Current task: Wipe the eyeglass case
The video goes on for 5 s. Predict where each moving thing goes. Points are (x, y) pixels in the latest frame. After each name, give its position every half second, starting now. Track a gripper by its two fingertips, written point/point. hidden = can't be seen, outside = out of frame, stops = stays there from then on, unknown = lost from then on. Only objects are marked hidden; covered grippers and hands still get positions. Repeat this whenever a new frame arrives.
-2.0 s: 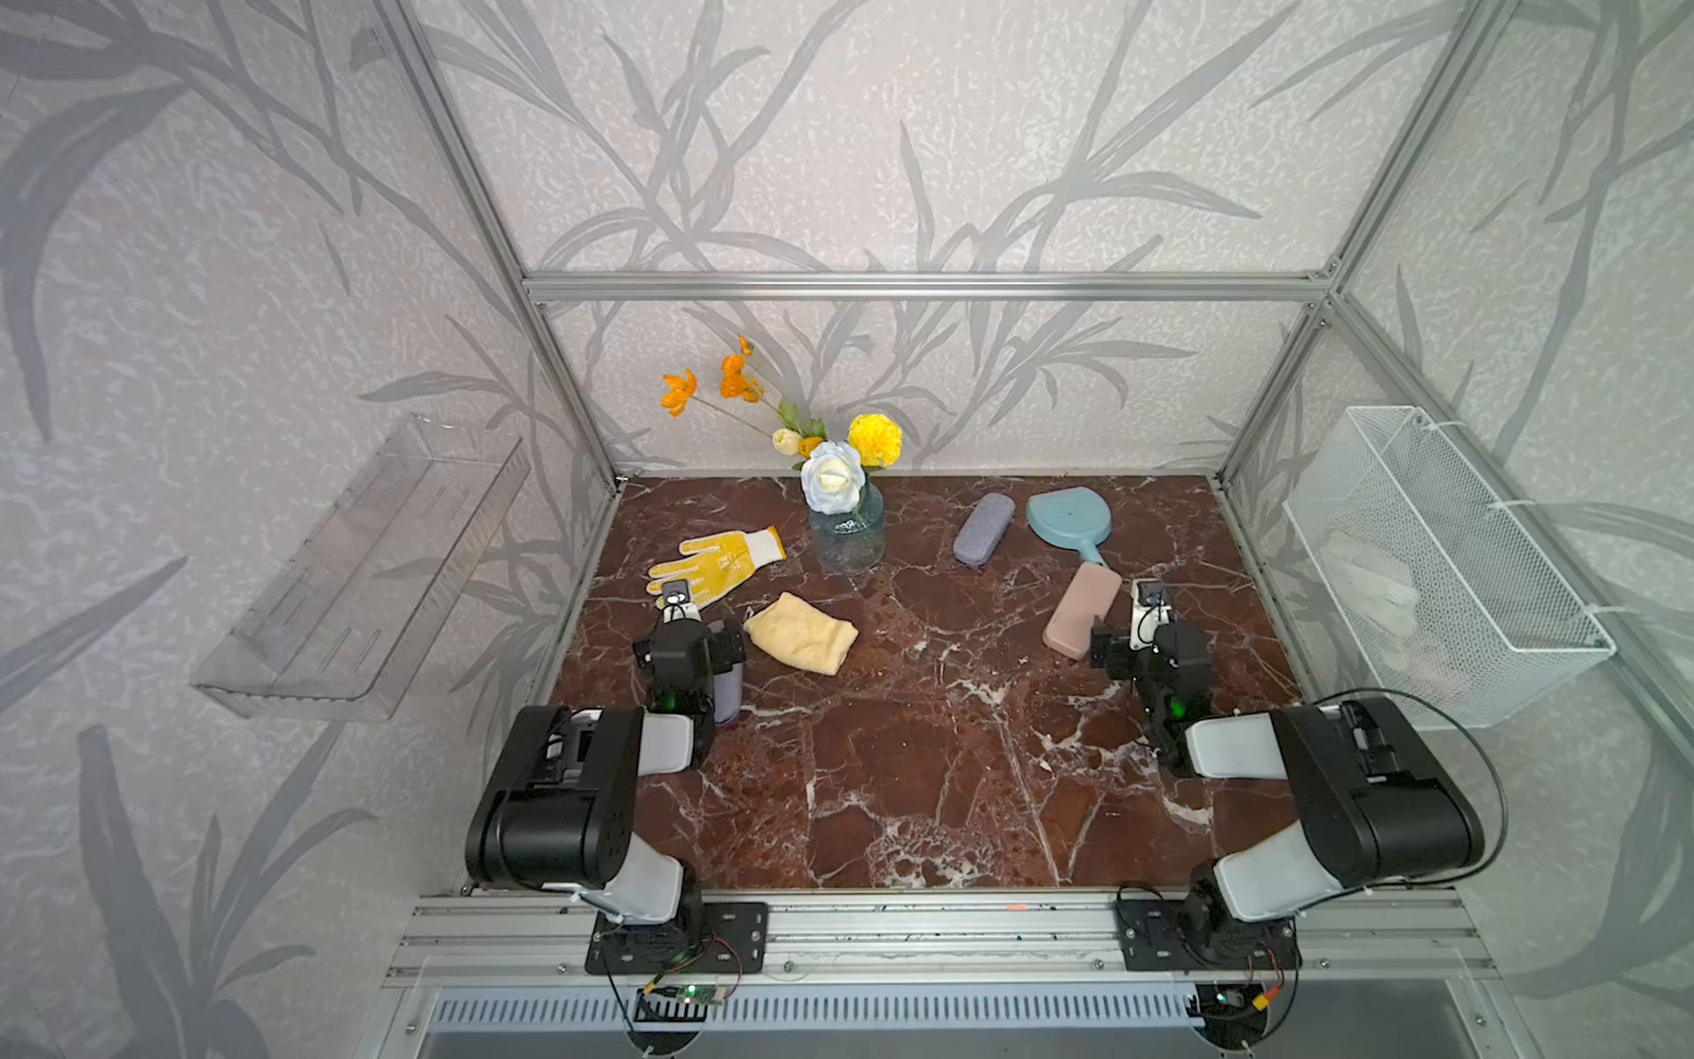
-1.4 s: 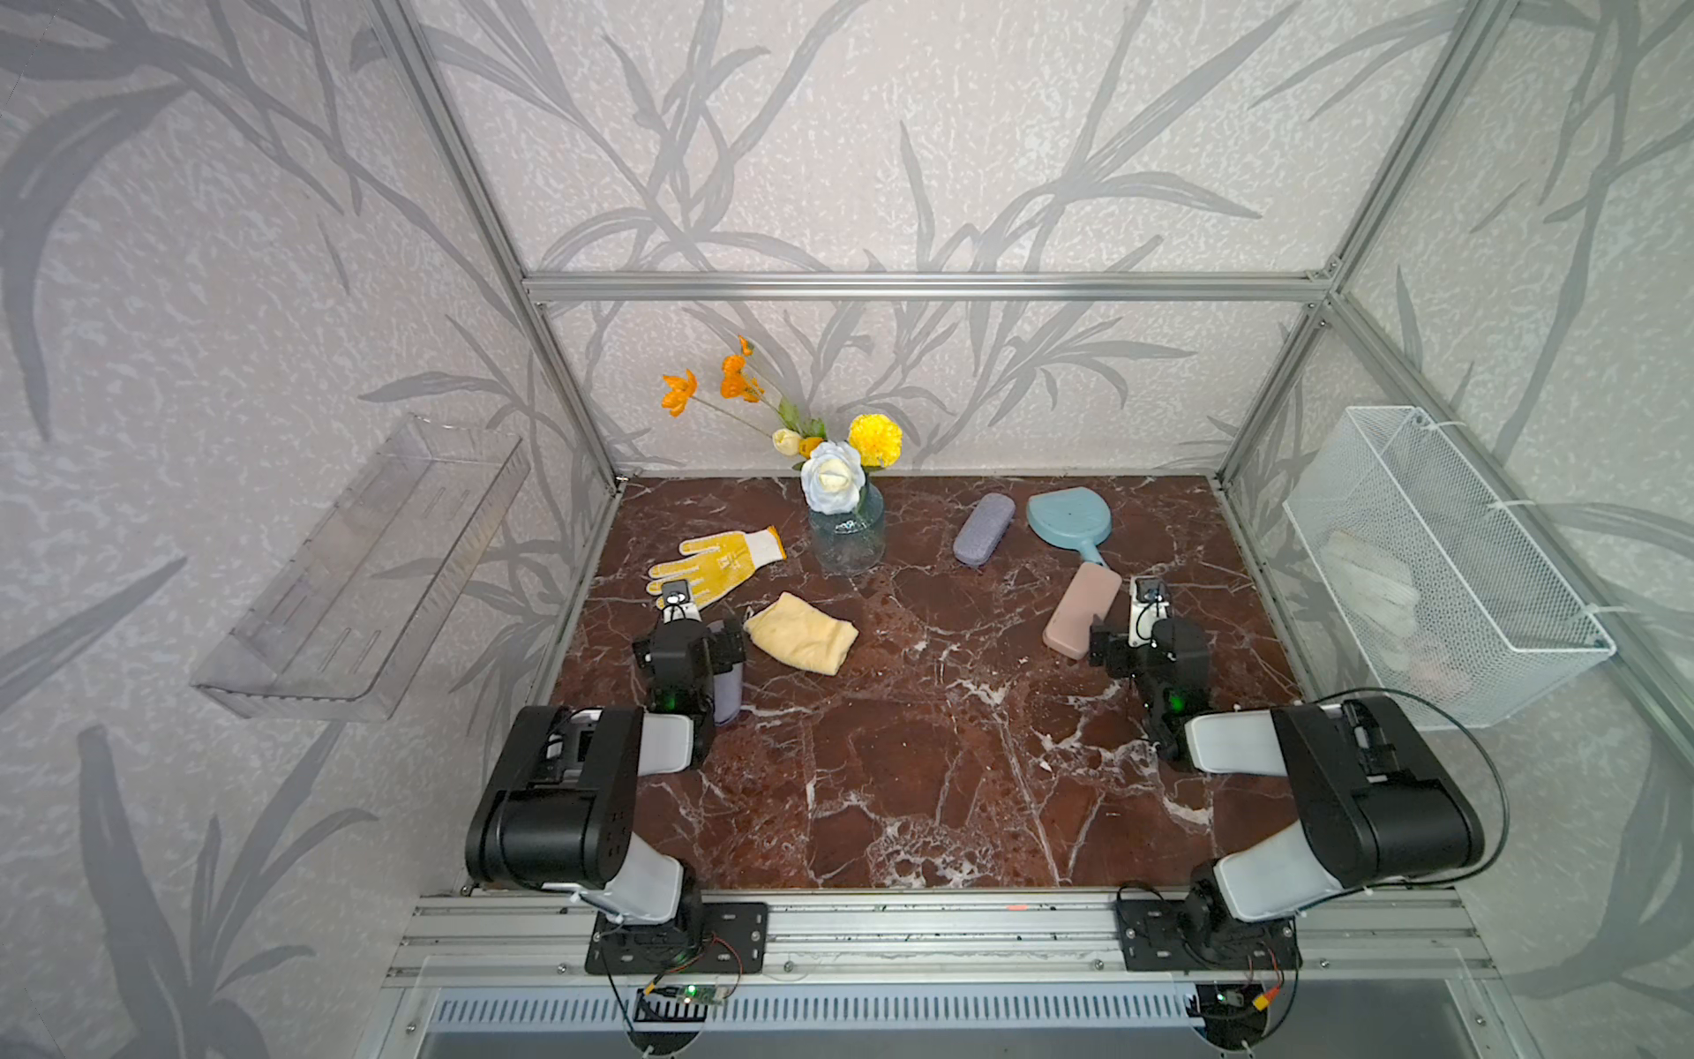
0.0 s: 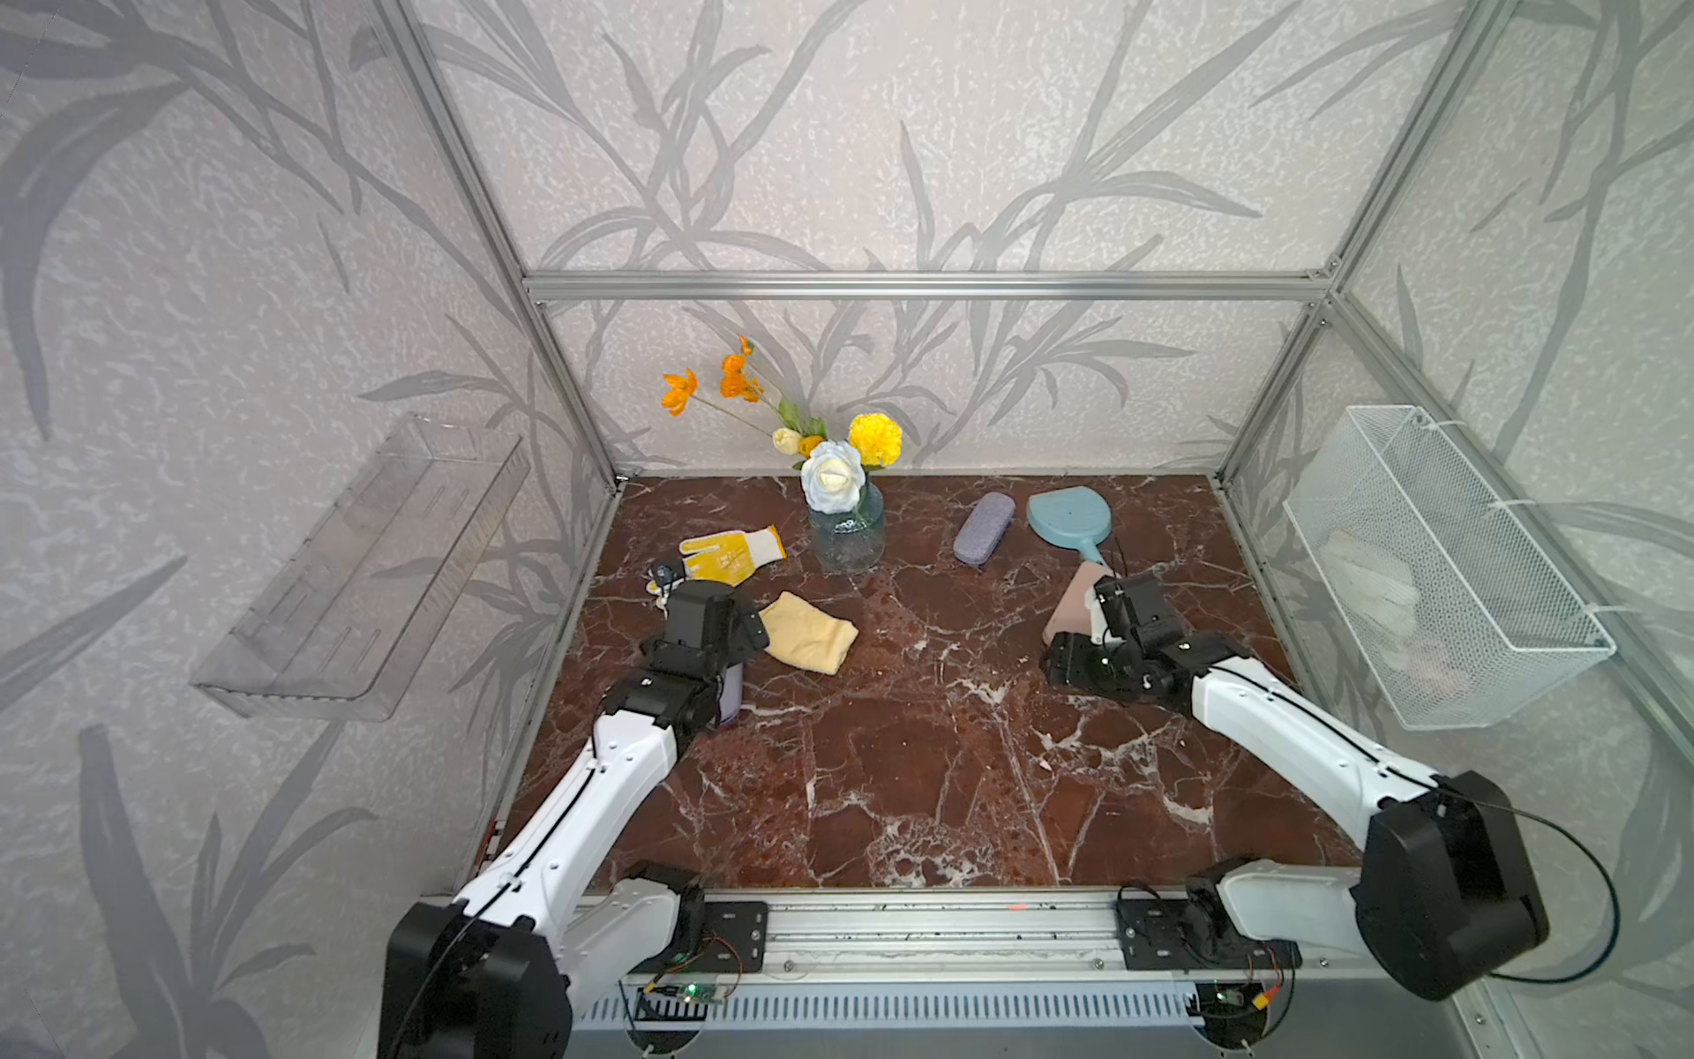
yellow cloth: (802, 633) (802, 633) (806, 633) (841, 647) (904, 680) (954, 710) (969, 724) (968, 725) (970, 725) (984, 719) (1006, 710)
purple eyeglass case: (723, 686) (723, 686) (723, 686) (723, 680) (723, 672) (723, 672) (723, 672) (723, 674) (723, 677) (747, 682) (789, 688)
robot's left gripper: (679, 638)/(744, 611) (742, 635)/(799, 608) (764, 648)/(807, 626) (794, 635)/(810, 627) (923, 685)/(937, 686) (933, 704)/(980, 709) (833, 640)/(898, 638) (682, 681)/(749, 657) (681, 699)/(737, 676) (706, 697)/(741, 683) (785, 689)/(820, 685)
robot's right gripper: (1043, 663)/(1086, 674) (984, 668)/(1026, 667) (992, 677)/(1034, 675) (1001, 684)/(1043, 682) (1027, 686)/(1069, 684) (1034, 702)/(1073, 700) (986, 735)/(1027, 722) (942, 731)/(982, 710) (946, 735)/(974, 719) (960, 730)/(969, 726) (995, 714)/(999, 713)

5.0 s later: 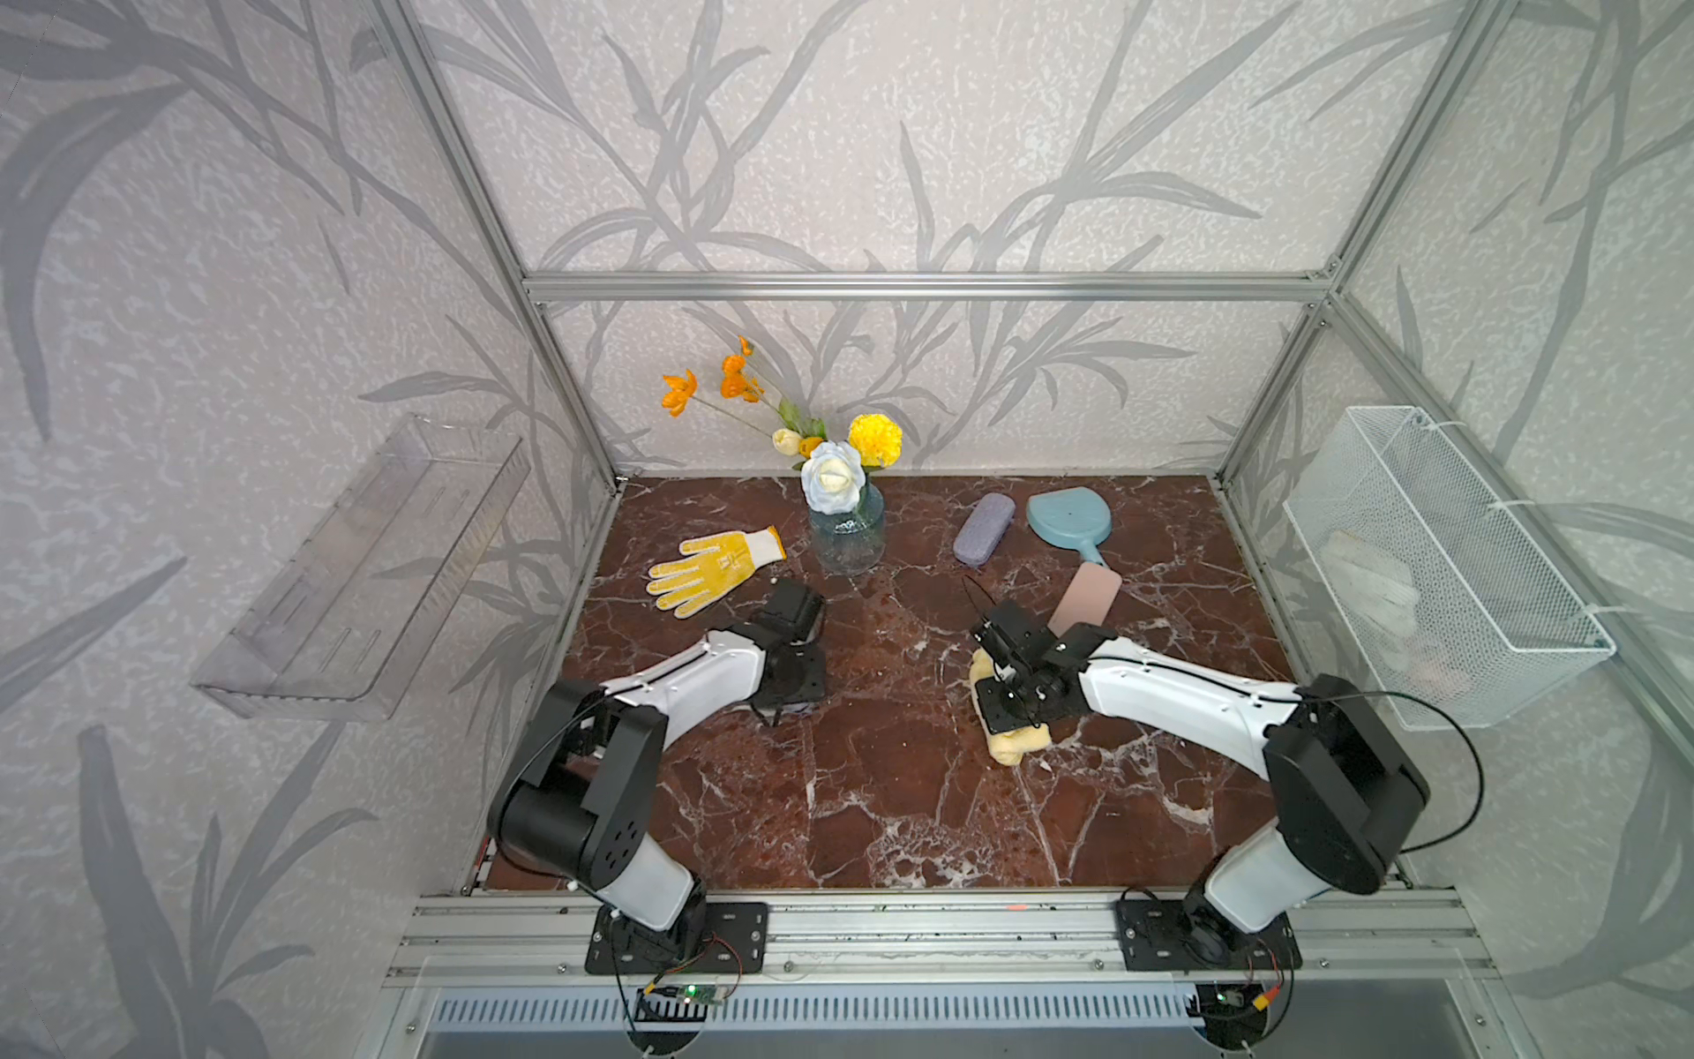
yellow cloth: (1006, 710) (1051, 725) (1056, 717) (1045, 709) (1024, 711) (970, 732) (1007, 705) (1010, 709) (1001, 714) (980, 722) (955, 735)
purple eyeglass case: (789, 688) (929, 725) (934, 725) (937, 725) (934, 731) (918, 752) (938, 746) (942, 755) (938, 762) (931, 769) (919, 770)
robot's left gripper: (785, 689)/(820, 685) (897, 741)/(926, 767) (880, 741)/(923, 780) (889, 732)/(925, 765) (907, 732)/(934, 760) (905, 744)/(929, 773) (906, 747)/(929, 777) stops
robot's right gripper: (995, 714)/(999, 713) (1039, 731)/(1043, 730) (1045, 721)/(1049, 720) (1032, 711)/(1036, 710) (1015, 711)/(1020, 710) (944, 744)/(948, 744) (984, 705)/(988, 704) (997, 720)/(1001, 720) (932, 734)/(936, 733) (1004, 713)/(1008, 712) (945, 747)/(949, 748)

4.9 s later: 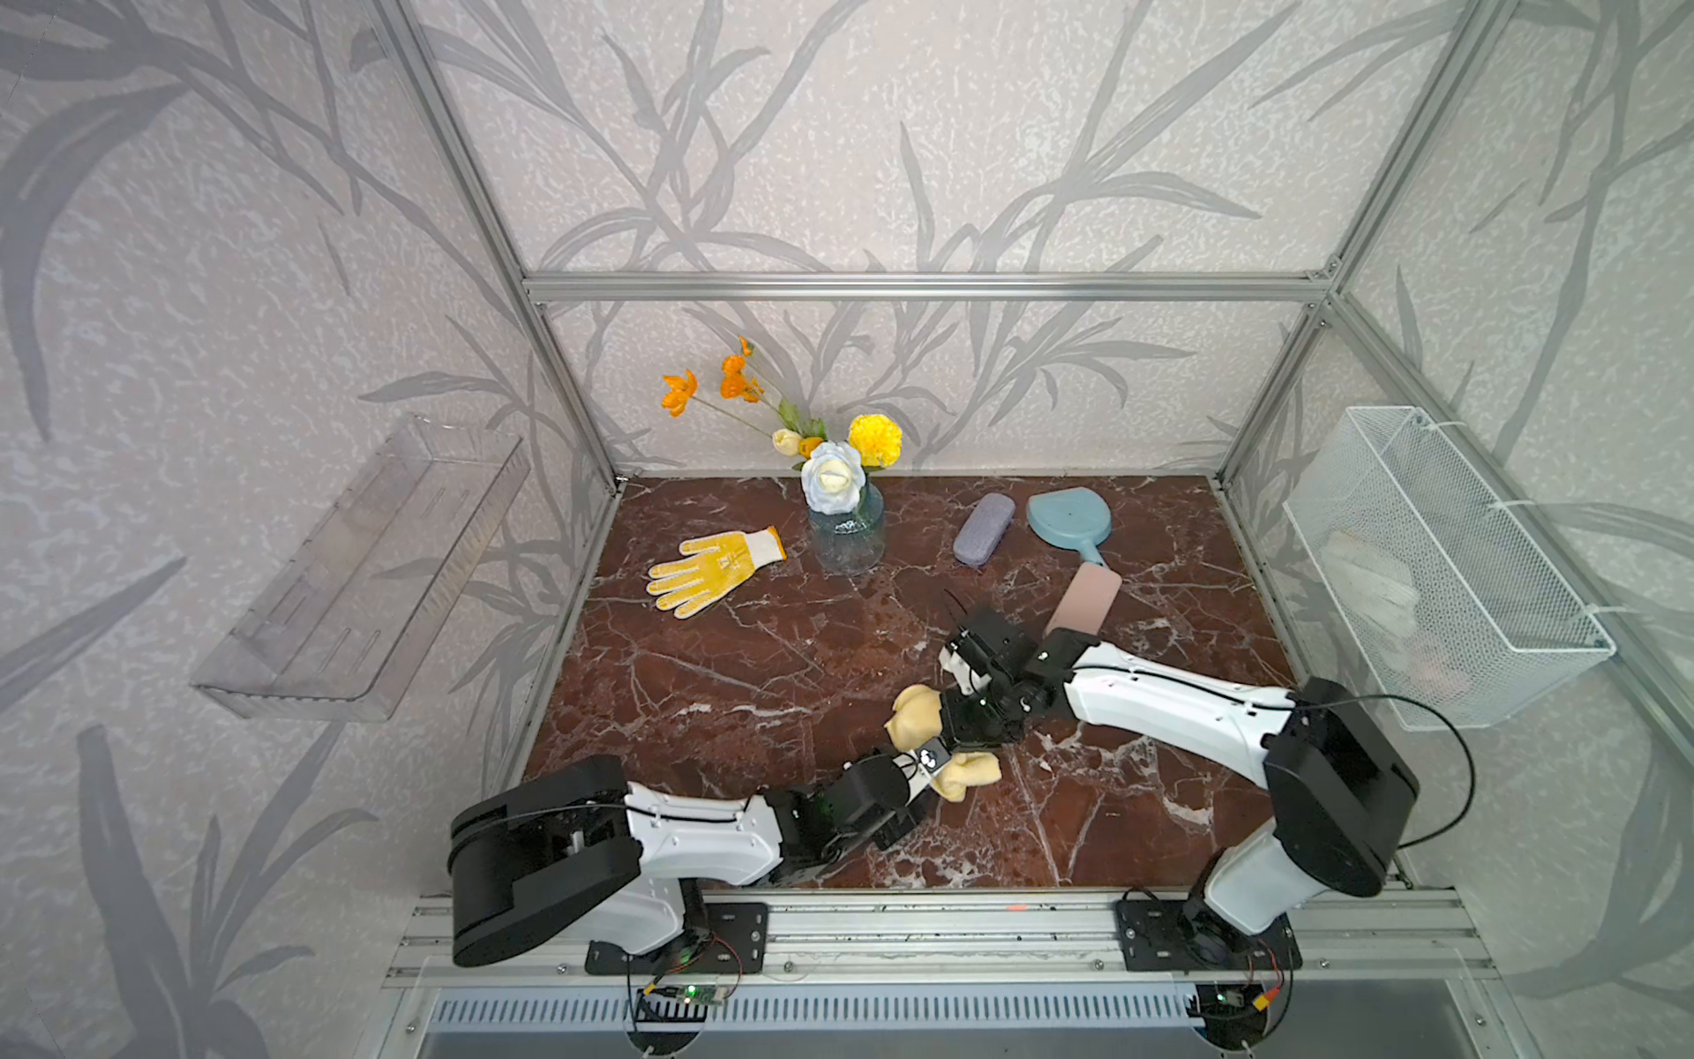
yellow cloth: (942, 741) (1003, 712) (1011, 711) (989, 718) (984, 718) (982, 721) (961, 717) (982, 712) stops
robot's right gripper: (943, 744)/(946, 744) (1006, 714)/(1010, 713) (961, 736)/(965, 736) (973, 701)/(977, 700) (1017, 718)/(1021, 718) (954, 740)/(958, 741) (1009, 706)/(1012, 705) (948, 739)/(952, 740) (970, 721)/(974, 721) (1024, 711)/(1028, 711) (974, 737)/(978, 738)

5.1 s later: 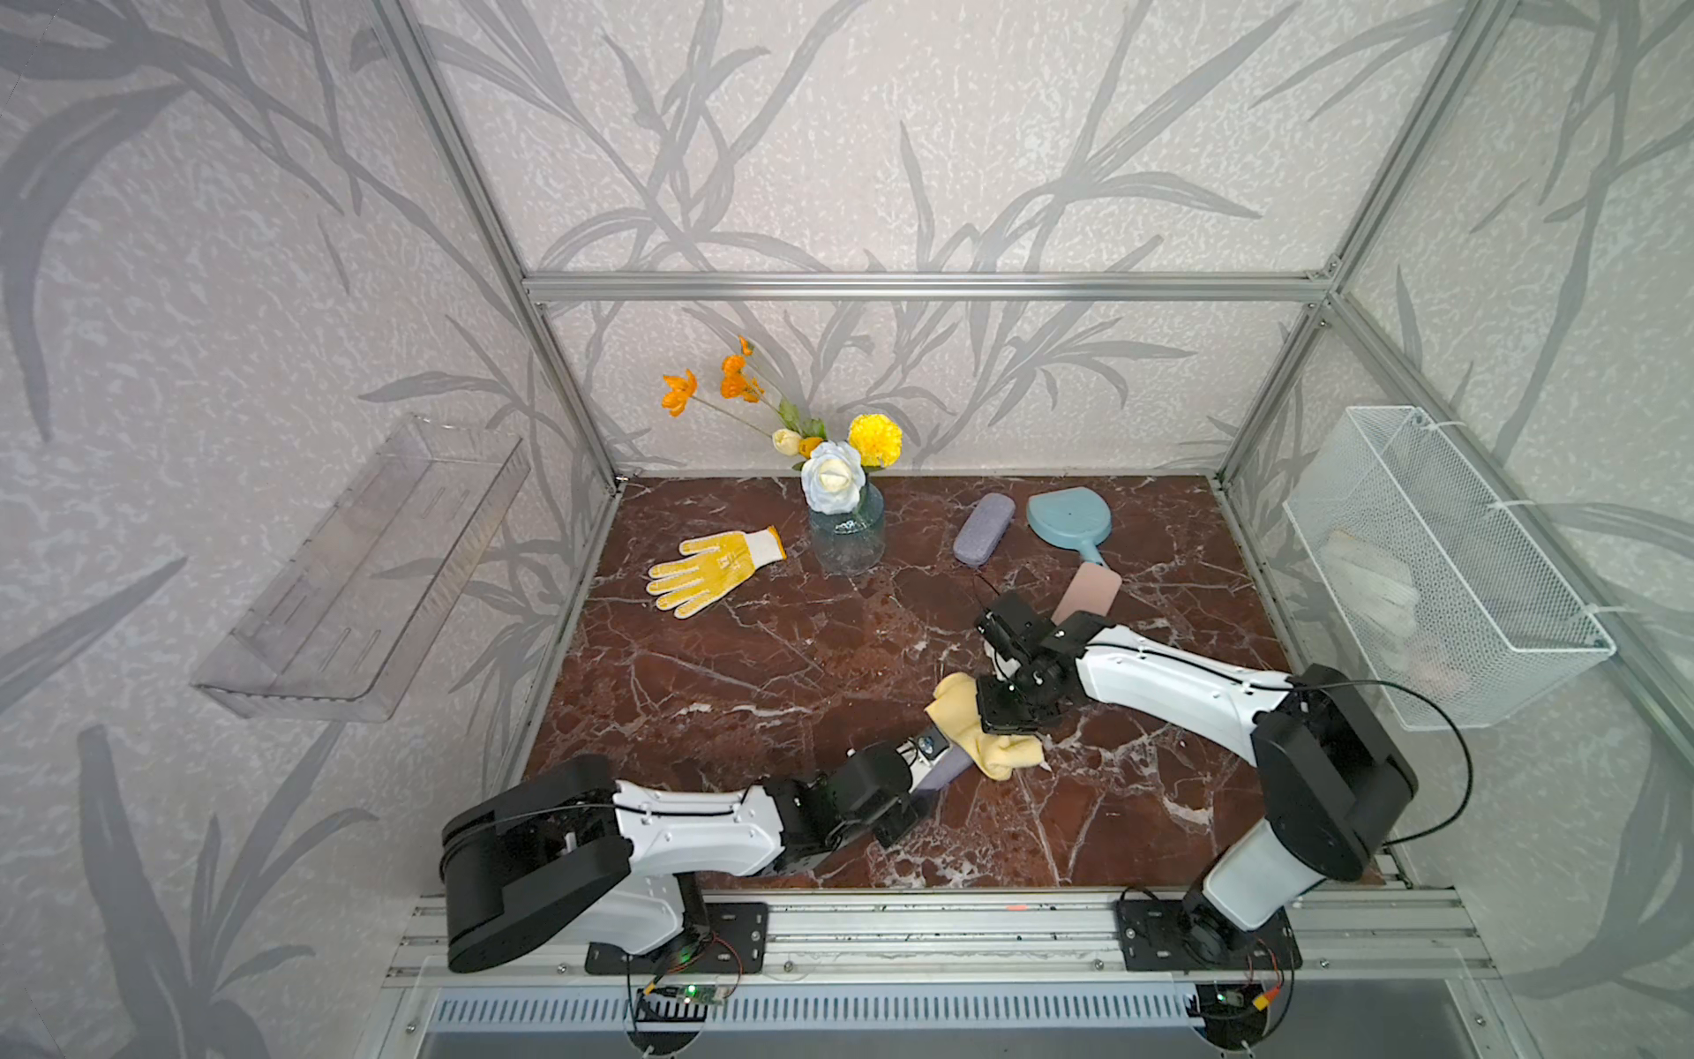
yellow cloth: (985, 725) (977, 733) (982, 731) (982, 731) (984, 726) (992, 678) (937, 667) (992, 665) (950, 688) (952, 666) (968, 672)
purple eyeglass case: (934, 768) (913, 781) (924, 773) (924, 773) (924, 768) (938, 725) (951, 723) stops
robot's left gripper: (904, 759)/(931, 793) (890, 731)/(939, 772) (879, 762)/(927, 794) (875, 773)/(923, 808) (884, 774)/(913, 802) (892, 720)/(915, 753) (911, 717)/(925, 749) stops
robot's right gripper: (989, 728)/(993, 728) (982, 735)/(986, 735) (986, 732)/(990, 731) (986, 731)/(990, 730) (989, 727)/(993, 726) (1009, 673)/(1013, 673) (921, 683)/(924, 682) (1000, 668)/(1004, 667) (924, 709)/(927, 708) (1006, 664)/(1010, 662) (955, 697)/(959, 696)

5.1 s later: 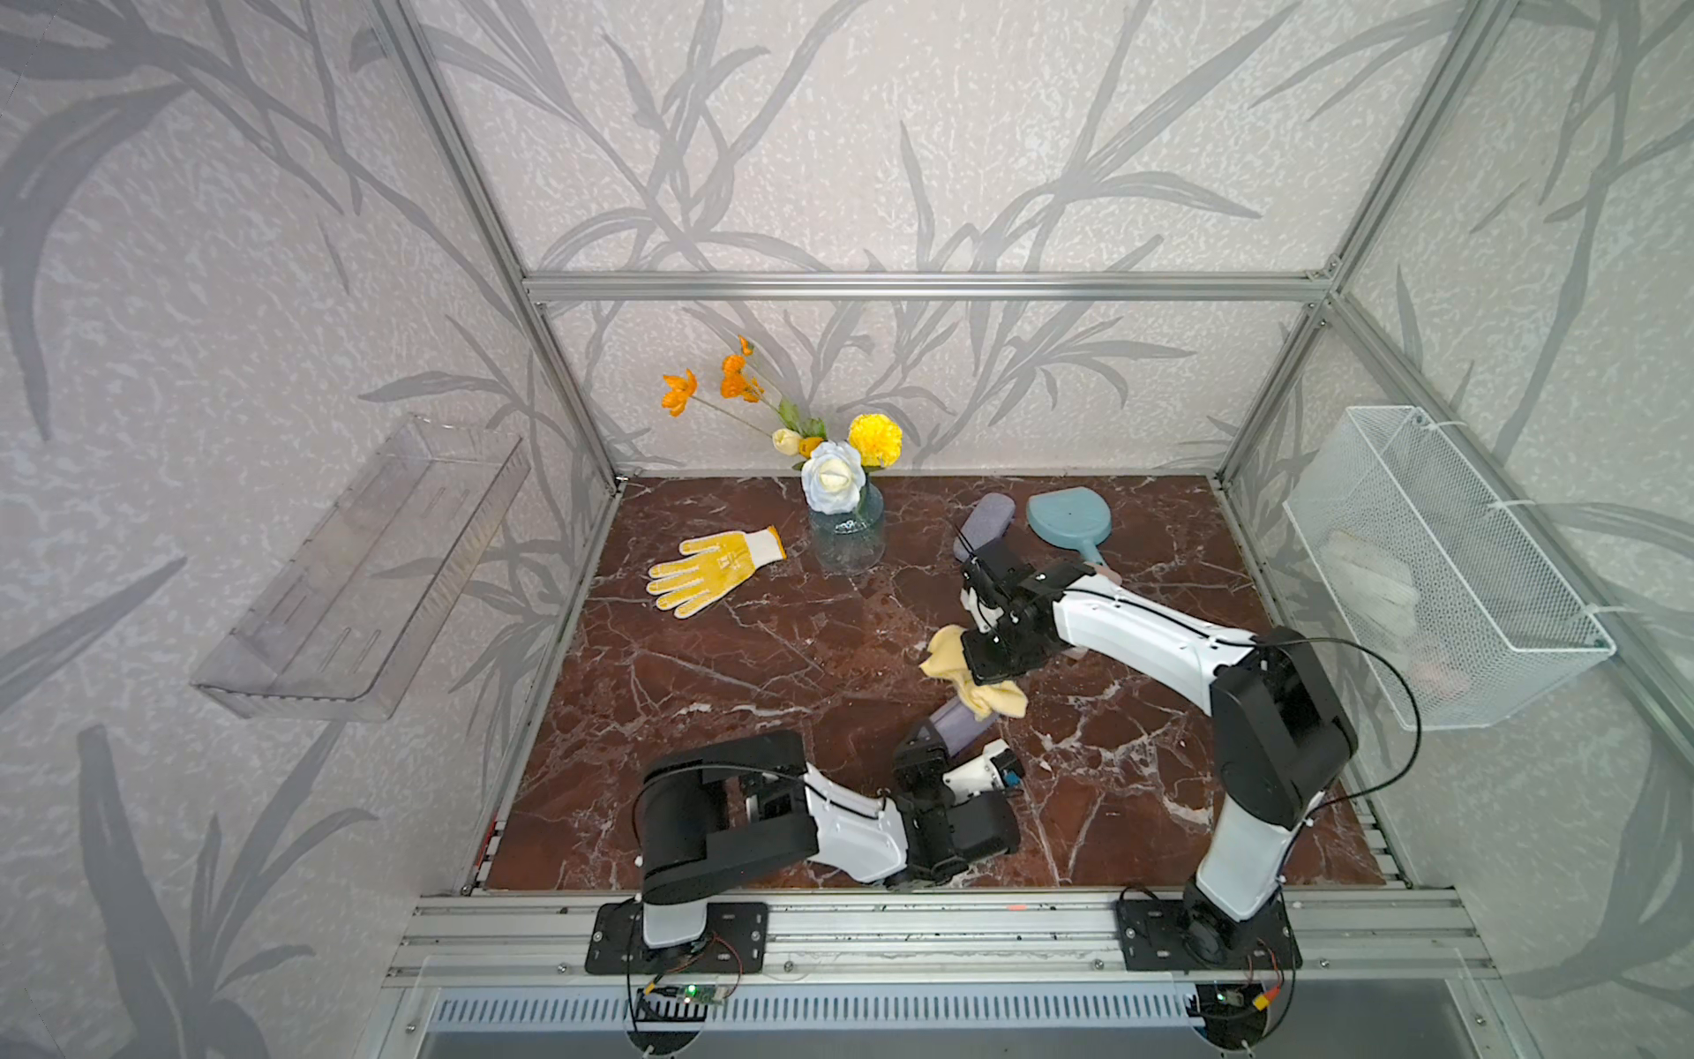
yellow cloth: (971, 675) (987, 665) (988, 670) (1009, 678) (1030, 706) (1008, 688) (998, 687) (1019, 707) (1035, 657) (997, 679) (1016, 685)
purple eyeglass case: (950, 731) (955, 724) (957, 714) (962, 698) (959, 701) (964, 720) (966, 733) (961, 736) (958, 712) stops
robot's right gripper: (984, 678)/(987, 677) (936, 694)/(939, 692) (1032, 666)/(1036, 665) (998, 685)/(1001, 683) (1007, 755)/(1010, 754) (1005, 652)/(1009, 651) (992, 690)/(995, 689) (1017, 718)/(1020, 718) (1037, 664)/(1040, 663) (987, 677)/(991, 676) (1026, 720)/(1029, 720)

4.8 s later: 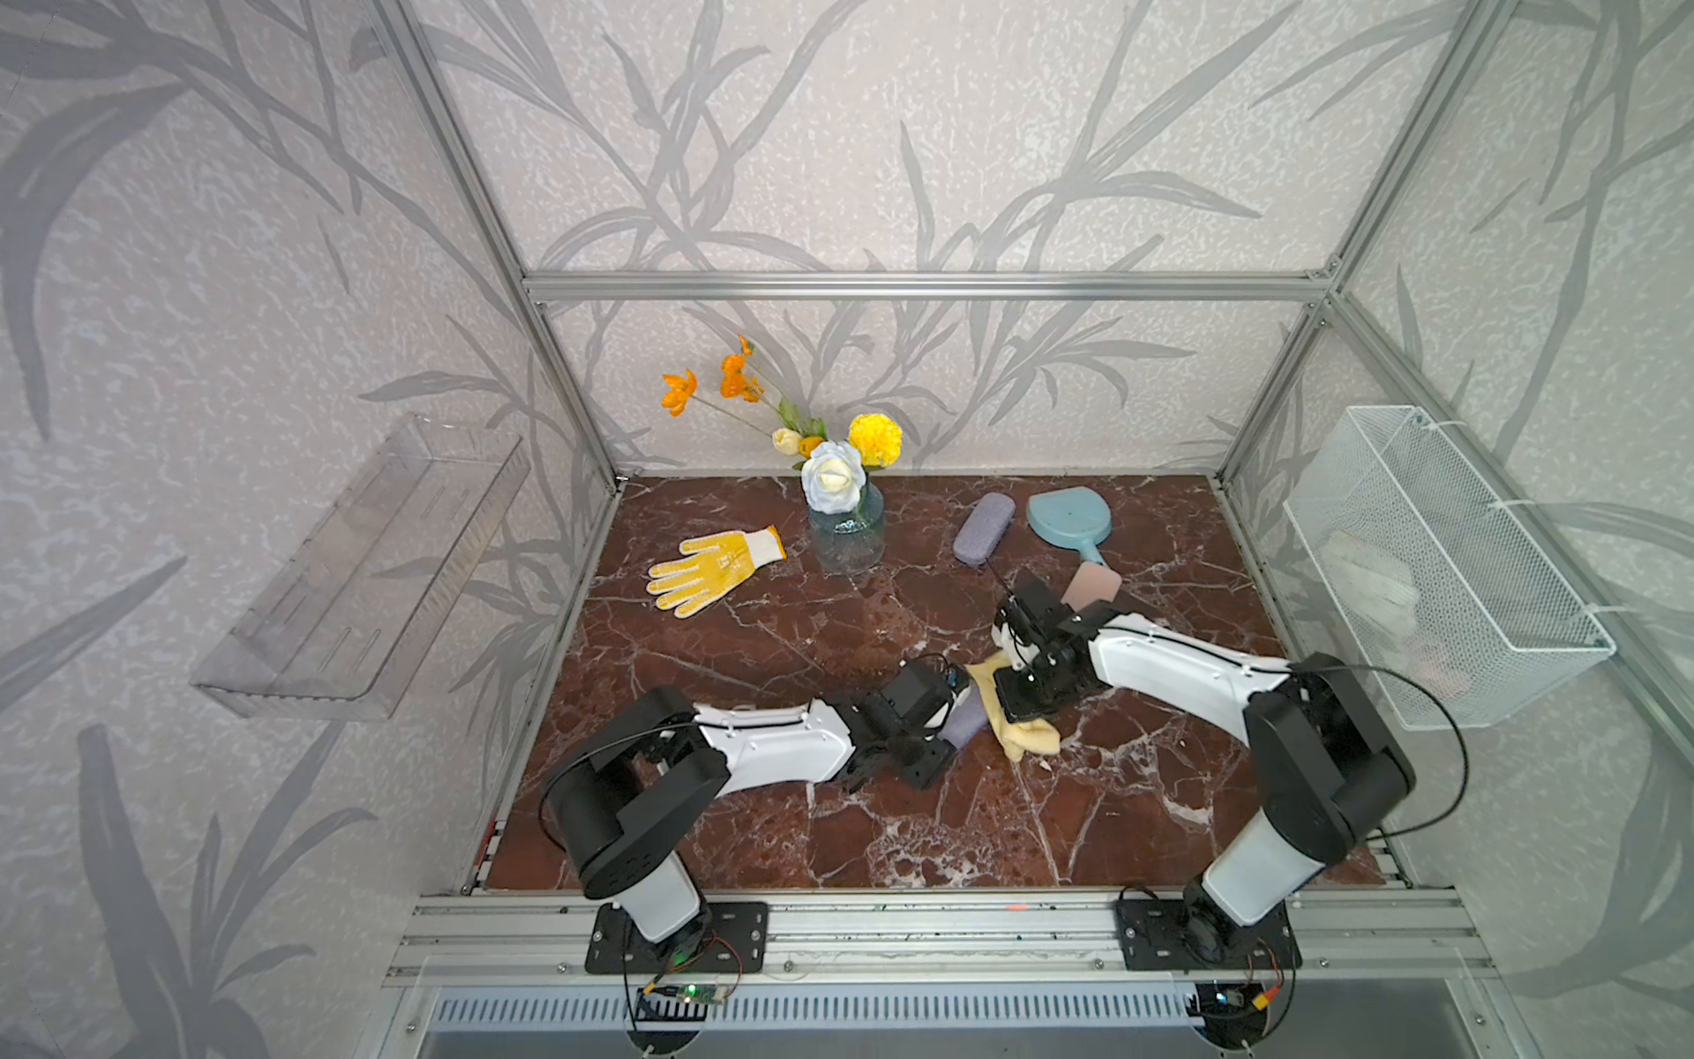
yellow cloth: (1011, 704) (1024, 657) (1008, 715) (969, 720) (972, 694) (979, 697) (1011, 659) (1011, 656) (984, 657) (955, 662) (954, 671)
robot's left gripper: (916, 733)/(944, 759) (923, 737)/(952, 758) (927, 734)/(953, 743) (927, 733)/(953, 738) (925, 734)/(950, 739) (926, 739)/(951, 744) (921, 741)/(946, 747) (913, 740)/(941, 753) (915, 748)/(942, 776) (894, 753)/(922, 783) (891, 750)/(917, 783)
robot's right gripper: (1007, 715)/(1011, 714) (1026, 662)/(1030, 661) (999, 711)/(1003, 711) (963, 721)/(966, 721) (1012, 655)/(1016, 655) (976, 716)/(979, 716) (1007, 661)/(1011, 661) (980, 682)/(983, 683) (970, 685)/(973, 686) (1018, 685)/(1021, 686) (908, 718)/(911, 718)

